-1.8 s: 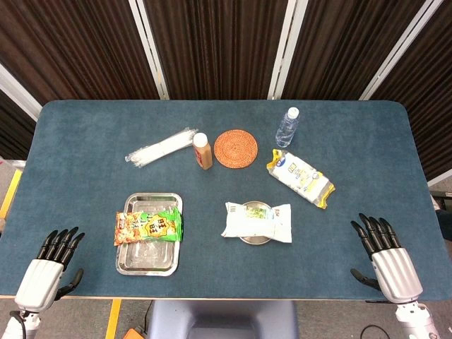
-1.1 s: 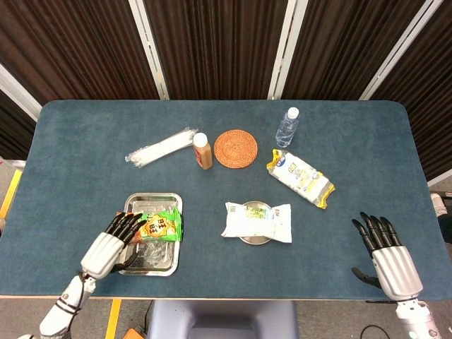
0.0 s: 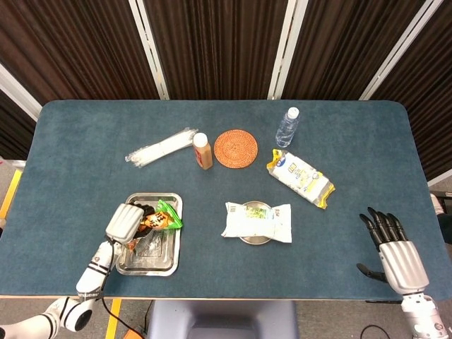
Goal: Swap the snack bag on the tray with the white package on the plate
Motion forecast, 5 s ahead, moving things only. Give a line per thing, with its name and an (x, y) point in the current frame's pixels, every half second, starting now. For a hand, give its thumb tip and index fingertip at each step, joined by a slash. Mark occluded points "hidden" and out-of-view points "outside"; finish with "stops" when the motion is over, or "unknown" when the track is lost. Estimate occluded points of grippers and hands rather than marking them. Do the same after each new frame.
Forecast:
green and orange snack bag: (153, 224) (183, 190) (207, 185) (209, 189) stops
white package with green print: (257, 222) (257, 222) (257, 222) (257, 222) (257, 222) (257, 222) (255, 223) (245, 231) (219, 244) stops
left robot hand: (150, 229)/(153, 210) (180, 195)/(186, 176) (205, 189)/(219, 159) (204, 192)/(220, 160) (146, 222)/(154, 186) (87, 247)/(87, 209) (62, 252)/(58, 214) (61, 251)/(57, 213) (56, 249)/(49, 211) (55, 250)/(48, 212) (50, 248)/(41, 210)
right robot hand: (357, 265)/(359, 215) (353, 262)/(355, 213) (350, 264)/(349, 214) (340, 276)/(334, 226) (310, 265)/(302, 219) (276, 248)/(269, 208) (253, 237)/(249, 205) (242, 237)/(238, 214) (222, 260)/(205, 223) (245, 242)/(233, 196) (227, 214)/(216, 170)

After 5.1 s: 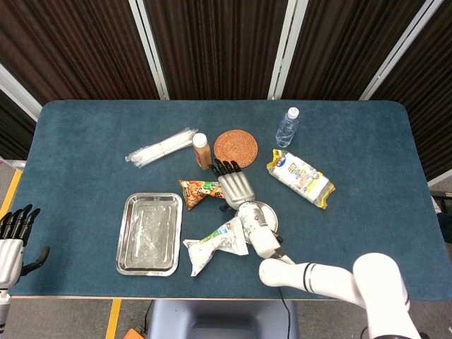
green and orange snack bag: (210, 189) (210, 193) (210, 195) (255, 208) (260, 212) (260, 217) stops
white package with green print: (216, 244) (216, 244) (216, 244) (216, 244) (216, 244) (216, 244) (216, 244) (216, 244) (216, 244) (208, 251) (196, 243)
left robot hand: (48, 247)/(40, 209) (46, 247)/(37, 209) (50, 249)/(43, 211) (58, 252)/(54, 214) (60, 252)/(57, 214) (68, 257)/(66, 219) (128, 272)/(138, 232) (189, 272)/(202, 232) (219, 262)/(229, 225) (215, 256)/(220, 239) (202, 245)/(203, 228)
right robot hand: (220, 208)/(210, 165) (211, 203)/(206, 179) (215, 202)/(208, 177) (259, 214)/(256, 190) (256, 225)/(253, 190) (278, 234)/(274, 186) (327, 253)/(330, 202) (349, 261)/(355, 209) (350, 264)/(355, 210) (350, 264)/(355, 210) (347, 266)/(350, 213)

